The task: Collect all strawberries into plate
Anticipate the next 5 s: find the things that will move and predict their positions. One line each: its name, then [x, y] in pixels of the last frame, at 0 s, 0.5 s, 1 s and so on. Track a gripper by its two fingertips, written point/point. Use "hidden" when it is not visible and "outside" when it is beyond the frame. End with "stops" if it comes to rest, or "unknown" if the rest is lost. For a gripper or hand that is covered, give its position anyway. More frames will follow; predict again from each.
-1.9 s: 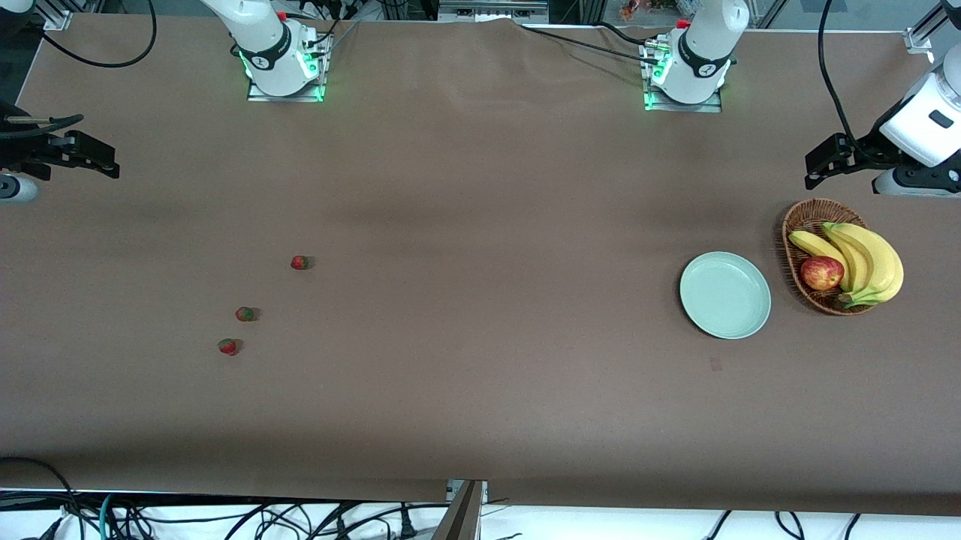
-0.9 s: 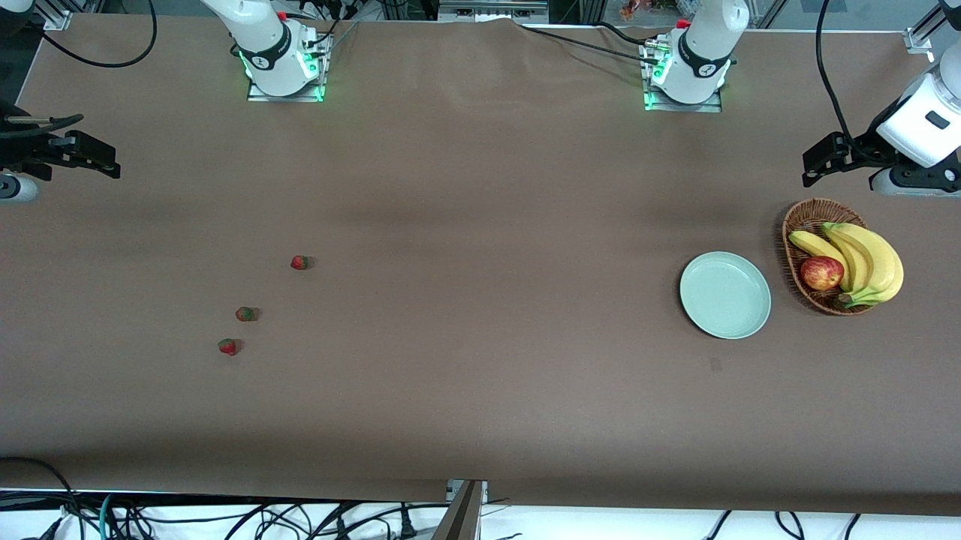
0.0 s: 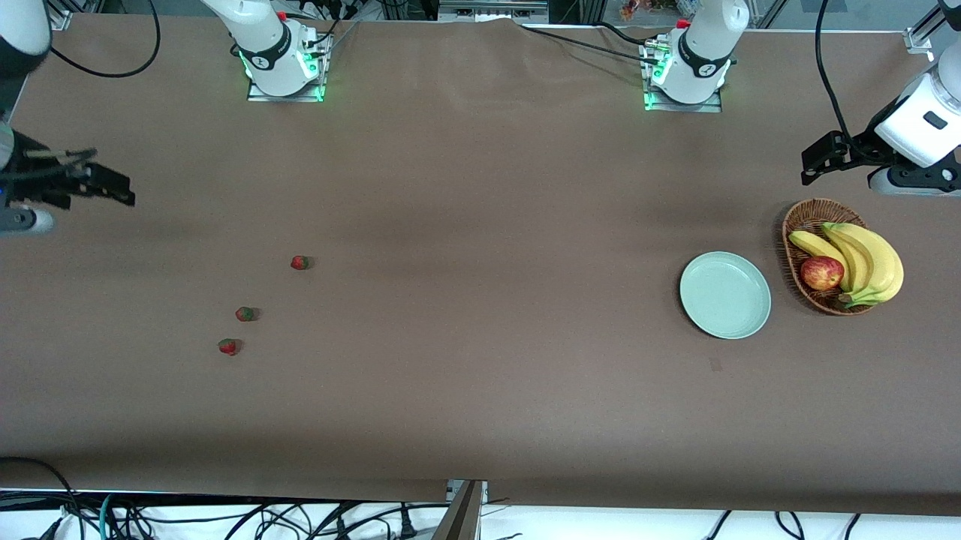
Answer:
red strawberry: [230, 347] [230, 347] [230, 347] [230, 347] [229, 351] [228, 355] [233, 363] [337, 352] [472, 302] [551, 268] [555, 267]
robot's right gripper: [72, 205]/[131, 202] [140, 290]/[188, 287] [182, 328]/[225, 325] [198, 342]/[238, 339] [201, 345]/[239, 343] [214, 346]/[234, 344] [227, 361]/[241, 359] [332, 351]/[346, 352] [468, 296]/[481, 300] [545, 263]/[557, 265] [537, 261]/[570, 266]

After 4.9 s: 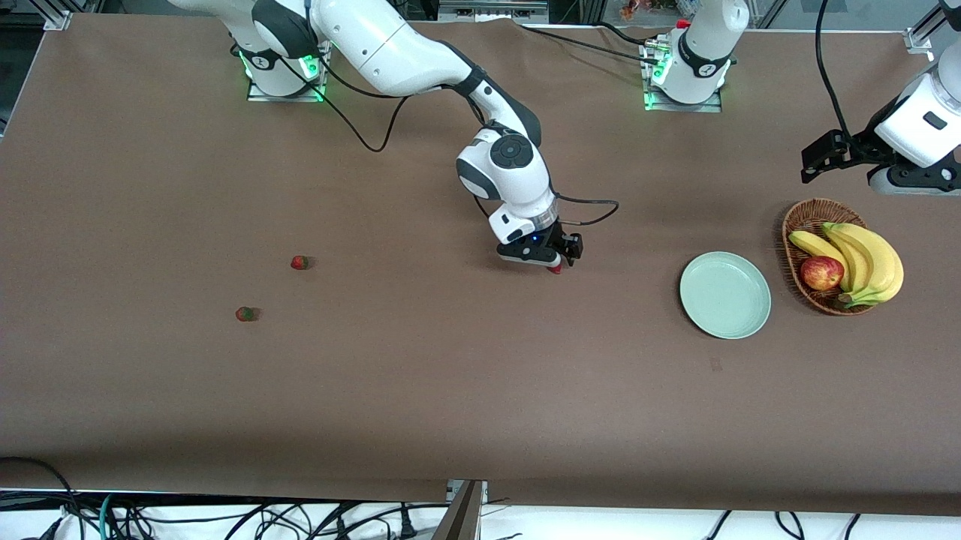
red strawberry: [246, 314] [246, 314] hidden [246, 314] [246, 314] [246, 314] [247, 315] [252, 324] [286, 331] [341, 333] hidden
robot's left gripper: [804, 179]/[865, 180] [787, 188]/[845, 191] [677, 252]/[723, 246] [575, 292]/[613, 282] [540, 276]/[575, 266] [534, 269]/[570, 260] [545, 266]/[562, 262] [573, 265]/[586, 261] [666, 272]/[680, 273] [731, 278]/[744, 283] [735, 281]/[749, 290]
robot's right gripper: [542, 259]/[570, 263] [461, 303]/[503, 309] [310, 329]/[353, 332] [219, 333]/[261, 328] [214, 331]/[254, 324] [216, 317]/[255, 311] [225, 315]/[253, 310] [233, 316]/[248, 313] [272, 335]/[288, 333] [397, 323]/[412, 325] [504, 291]/[519, 294]

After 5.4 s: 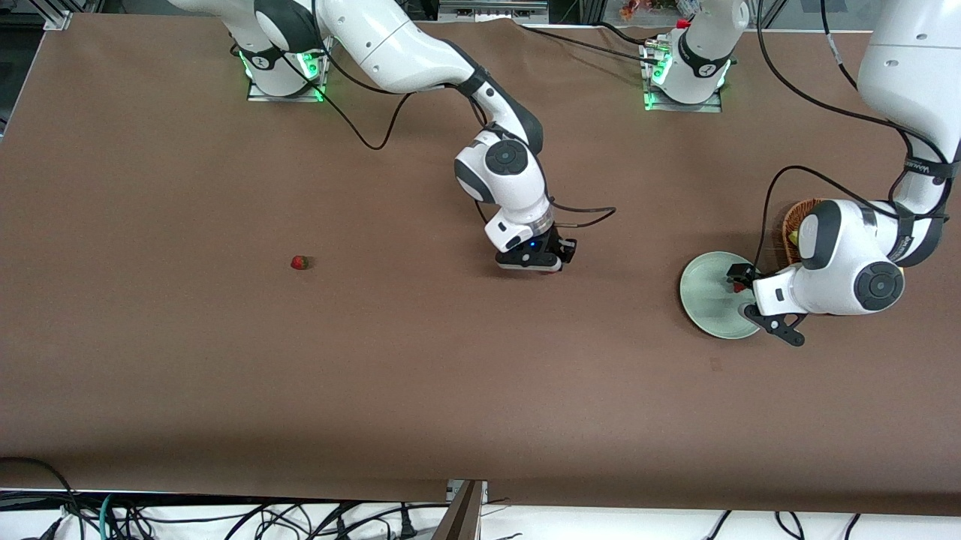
red strawberry: hidden hidden [557, 276] [557, 276] hidden hidden hidden hidden hidden [721, 297] [713, 299]
red strawberry: [300, 262] [300, 262] [300, 262] hidden hidden hidden [300, 262] [300, 263] [302, 266] [304, 269] [373, 279]
robot's left gripper: [731, 279]/[764, 299] [714, 272]/[754, 290] [654, 274]/[693, 279] [572, 291]/[609, 285] [540, 286]/[573, 270] [544, 283]/[571, 270] [548, 277]/[560, 271] [592, 275]/[606, 269] [662, 277]/[678, 276] [713, 289]/[727, 295] [698, 292]/[710, 298]
robot's right gripper: [545, 268]/[560, 269] [528, 270]/[565, 273] [421, 305]/[467, 304] [305, 327]/[349, 322] [270, 305]/[310, 299] [274, 277]/[312, 271] [280, 268]/[317, 262] [289, 267]/[309, 263] [291, 263]/[308, 260] [294, 271]/[310, 268] [395, 300]/[413, 300]

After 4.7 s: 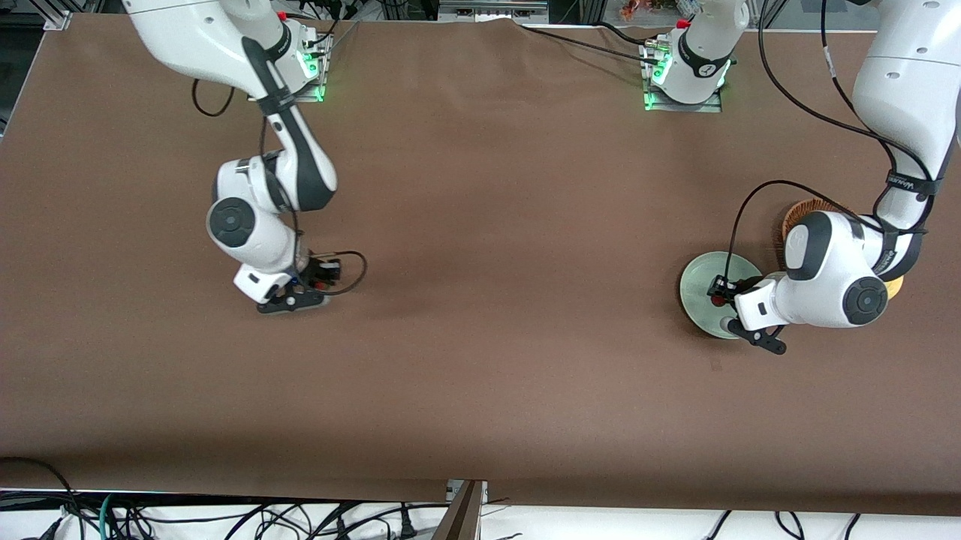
red strawberry: [718, 299] [709, 300] [701, 302] [692, 303] hidden [692, 303] stops
red strawberry: [323, 280] [407, 278] [492, 276] [575, 275] [590, 281] hidden hidden hidden hidden hidden hidden
robot's left gripper: [710, 291]/[723, 297] [695, 291]/[710, 299] [692, 287]/[725, 306] [680, 283]/[718, 295] [649, 280]/[689, 282] [578, 278]/[617, 269] [572, 279]/[610, 271] [575, 279]/[605, 273] [584, 280]/[602, 276] [613, 274]/[627, 271] [677, 274]/[693, 275]
robot's right gripper: [312, 285]/[329, 282] [450, 303]/[467, 305] [548, 276]/[565, 276] [556, 272]/[580, 273] [484, 294]/[528, 295] [326, 311]/[374, 305] [171, 289]/[227, 280] [81, 205]/[144, 200] [73, 178]/[138, 174] stops

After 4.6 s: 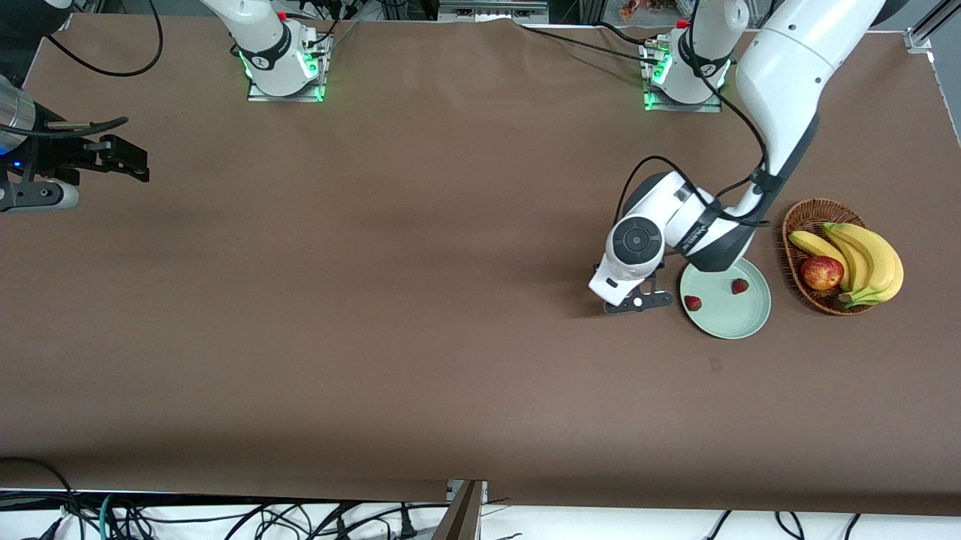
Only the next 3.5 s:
red strawberry: hidden hidden hidden [695, 280] [719, 266] [717, 268] stops
robot's left gripper: [619, 272]/[634, 270] [685, 275]/[701, 277] [710, 281]/[725, 285] [696, 277]/[734, 288] [731, 289]/[779, 299] [793, 250]/[856, 257] [821, 238]/[883, 238] [805, 209]/[866, 210]

